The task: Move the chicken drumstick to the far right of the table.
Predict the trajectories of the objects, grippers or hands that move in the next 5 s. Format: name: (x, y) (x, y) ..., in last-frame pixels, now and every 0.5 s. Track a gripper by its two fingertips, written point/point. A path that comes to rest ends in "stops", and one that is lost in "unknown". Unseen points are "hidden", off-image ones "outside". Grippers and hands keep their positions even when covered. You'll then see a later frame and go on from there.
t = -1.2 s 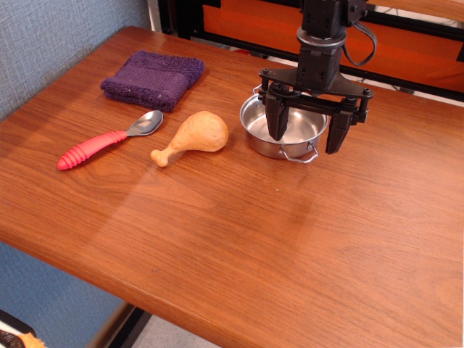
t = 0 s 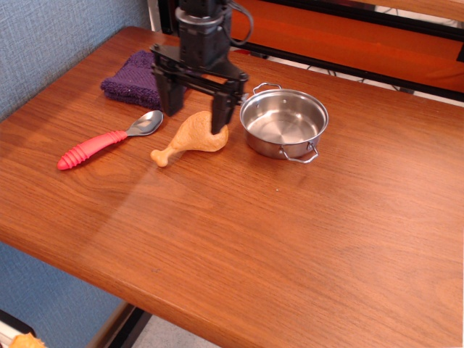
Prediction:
toy chicken drumstick: (196, 136) (196, 136) (197, 135) (200, 136) (209, 129) (238, 119) (315, 172) (361, 212) (388, 238) stops
black robot gripper: (171, 115)/(216, 133) (161, 127)/(198, 148) (162, 141)/(191, 160) (165, 153)/(187, 167) (172, 152)/(190, 164) (200, 148)/(222, 162) (274, 204)/(301, 220) (322, 247)/(350, 262) (347, 261)/(386, 282) (323, 228)/(383, 258) (243, 177)/(305, 193)

